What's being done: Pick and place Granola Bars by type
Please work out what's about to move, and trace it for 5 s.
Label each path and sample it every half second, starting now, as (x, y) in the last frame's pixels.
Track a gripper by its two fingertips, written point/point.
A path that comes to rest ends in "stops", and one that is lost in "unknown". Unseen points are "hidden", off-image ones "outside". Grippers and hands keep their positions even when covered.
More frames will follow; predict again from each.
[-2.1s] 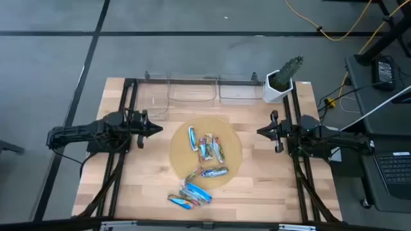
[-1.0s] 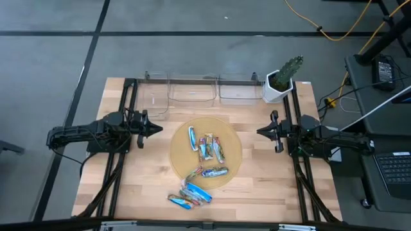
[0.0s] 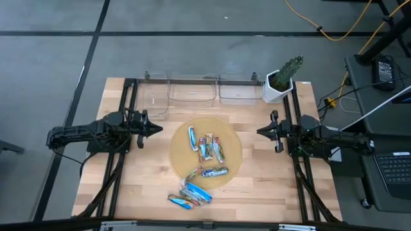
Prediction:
robot's left gripper: (163, 129)/(163, 129) (163, 129)/(163, 130) (163, 129)/(163, 130) (163, 129)/(163, 129) (163, 123)/(163, 123) (162, 118)/(162, 119) (162, 118)/(162, 119) (162, 119)/(162, 119) (161, 109)/(161, 110) (173, 107)/(173, 107) (173, 107)/(173, 108)
robot's right gripper: (257, 132)/(257, 131) (257, 132)/(257, 131) (257, 132)/(257, 131) (257, 132)/(257, 131) (257, 132)/(257, 131) (257, 132)/(257, 131) (257, 132)/(257, 131) (257, 132)/(257, 130) (267, 117)/(267, 115) (266, 109)/(266, 108) (261, 113)/(261, 112)

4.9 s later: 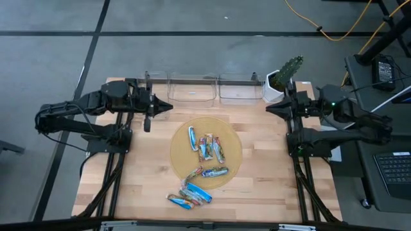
silver-wrapped granola bar: (218, 150) (218, 150) (218, 150) (218, 150) (218, 150) (218, 150) (218, 150) (218, 149) (222, 142) (233, 124) (243, 106)
robot's right gripper: (264, 111)/(264, 109) (246, 125)/(245, 118) (230, 134)/(231, 126) (219, 140)/(225, 136) (218, 142)/(226, 138) (215, 143)/(221, 138) (217, 142)/(221, 138) (217, 140)/(217, 140) (224, 132)/(224, 132) (230, 121)/(230, 121) (244, 94)/(244, 94)

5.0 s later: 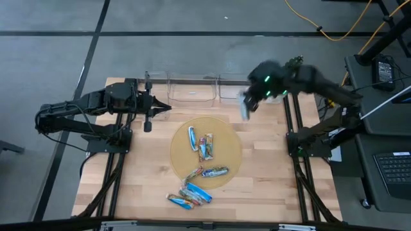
silver-wrapped granola bar: (243, 106) (255, 80) (250, 71) (246, 79) (244, 84) (242, 85) (241, 86) (234, 92) stops
robot's right gripper: (244, 94)/(244, 94) (257, 68)/(257, 68) (250, 60)/(250, 60) (244, 73)/(244, 73) (242, 76)/(242, 76) (241, 79)/(241, 79) (240, 80)/(240, 79) (239, 81)/(241, 78) (234, 85)/(236, 82) (227, 108)/(228, 104) (233, 132)/(232, 127)

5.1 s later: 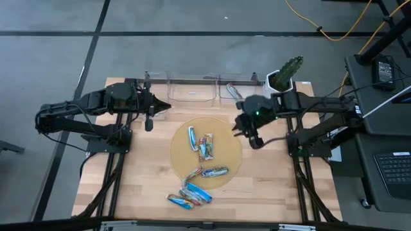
dark blue granola bar: (215, 172) (215, 172) (215, 172) (215, 172) (215, 172) (215, 172) (215, 168) (221, 154) (226, 127) (225, 98) (227, 75)
robot's right gripper: (235, 137)/(233, 132) (238, 154)/(237, 149) (235, 160)/(233, 155) (225, 167)/(225, 157) (223, 176)/(224, 164) (223, 176)/(224, 165) (224, 172)/(224, 165) (233, 158)/(233, 156) (236, 136)/(236, 134) (229, 109)/(229, 107) (236, 81)/(237, 79)

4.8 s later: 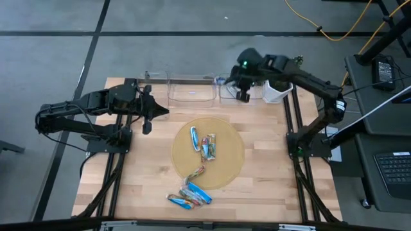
dark blue granola bar: (229, 80) (225, 68) (212, 58) (202, 67) (197, 81) (196, 89) (196, 90) (196, 91) (196, 93) stops
robot's right gripper: (234, 85)/(234, 84) (231, 73)/(231, 71) (218, 63)/(218, 62) (208, 73)/(209, 72) (204, 86)/(204, 84) (204, 92)/(204, 91) (204, 94)/(204, 93) (203, 95)/(204, 92) (203, 96)/(205, 91) (203, 92)/(205, 88) (211, 95)/(212, 90)

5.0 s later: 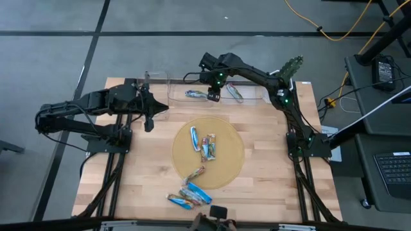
light blue granola bar: (195, 139) (195, 139) (195, 139) (195, 139) (195, 139) (195, 139) (195, 139) (195, 139) (195, 139) (199, 132) (200, 117)
robot's left gripper: (169, 108)/(169, 108) (169, 110)/(169, 110) (169, 110)/(169, 110) (169, 109)/(169, 110) (174, 113)/(174, 113) (186, 127)/(185, 129) (195, 133)/(189, 140) (198, 138)/(192, 145) (196, 139)/(193, 144) (197, 132)/(197, 133) (205, 112)/(205, 114)
robot's right gripper: (211, 95)/(212, 90) (219, 99)/(219, 95) (232, 127)/(230, 122) (227, 140)/(225, 136) (223, 136)/(222, 132) (224, 136)/(223, 132) (224, 136)/(223, 132) (228, 139)/(227, 135) stops

